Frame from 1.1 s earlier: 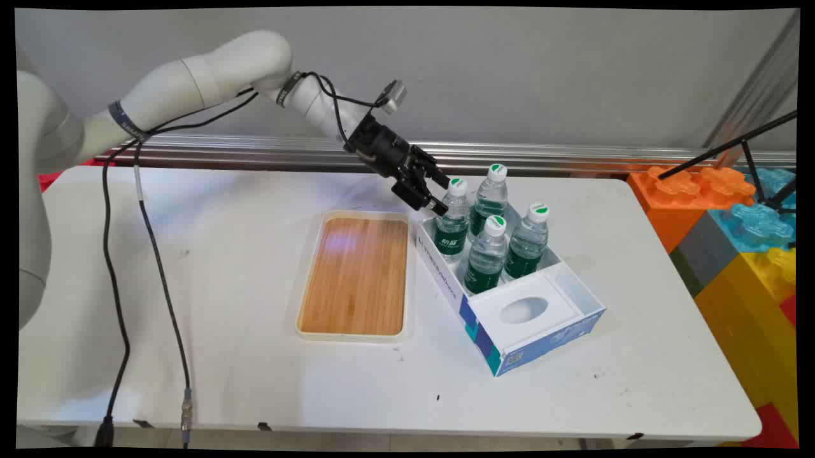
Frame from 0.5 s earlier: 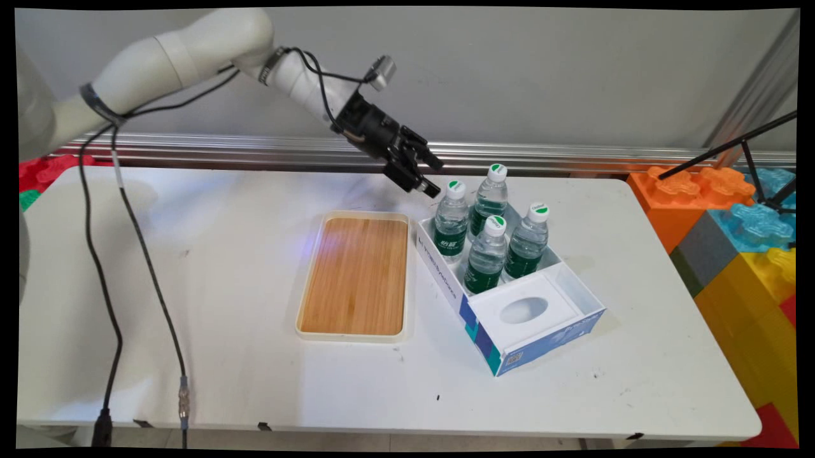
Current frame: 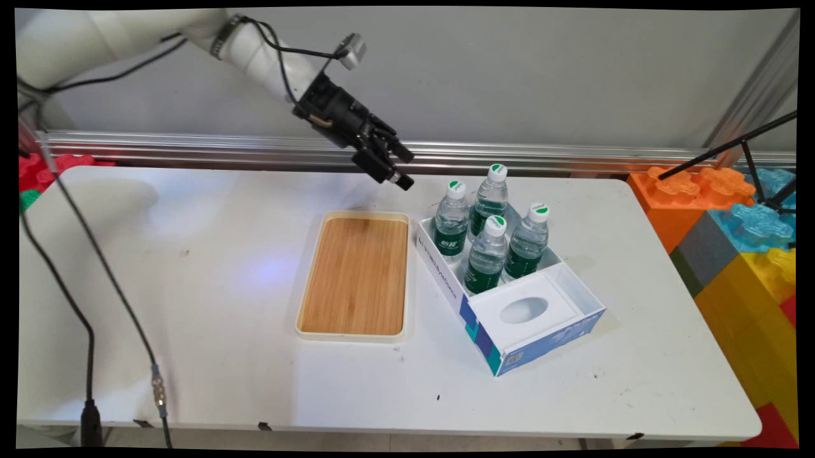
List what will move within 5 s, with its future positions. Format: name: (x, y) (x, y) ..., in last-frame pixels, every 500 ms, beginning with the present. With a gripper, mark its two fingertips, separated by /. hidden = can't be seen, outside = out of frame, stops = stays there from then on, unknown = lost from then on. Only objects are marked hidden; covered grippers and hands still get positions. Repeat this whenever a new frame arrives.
water bottle with green label: (485, 260) (485, 260) (485, 260) (485, 260) (485, 260) (485, 260) (485, 260) (485, 260) (486, 256) (486, 248) (473, 207)
black robot gripper: (409, 184)/(410, 158) (405, 212)/(402, 179) (419, 240)/(411, 200) (440, 258)/(428, 214) (455, 265)/(441, 221) (468, 271)/(457, 227) (489, 276)/(479, 232) (501, 281)/(493, 241) (502, 274)/(496, 242) (499, 259)/(494, 234) (490, 217)/(484, 192)

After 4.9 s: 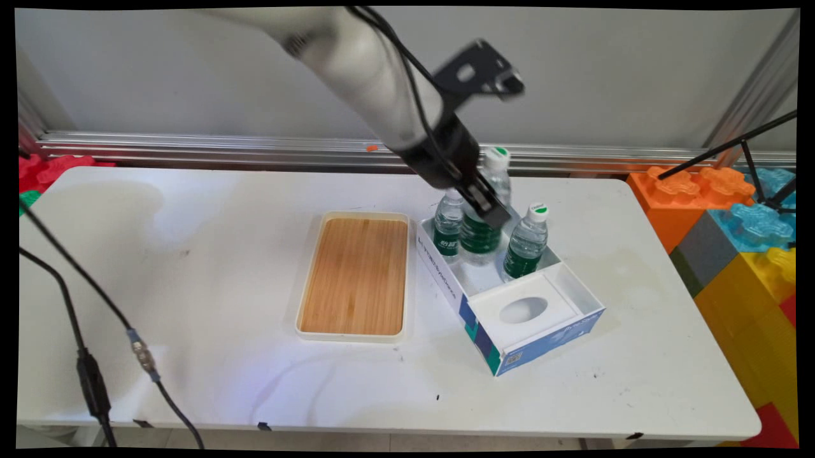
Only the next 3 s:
water bottle with green label: (485, 210) (393, 186) (369, 172) (362, 170) (371, 181) (377, 190) (379, 197)
black robot gripper: (503, 220)/(497, 195) (406, 196)/(402, 172) (377, 180)/(374, 158) (368, 176)/(366, 155) (377, 187)/(375, 166) (383, 196)/(380, 176) (384, 204)/(382, 185)

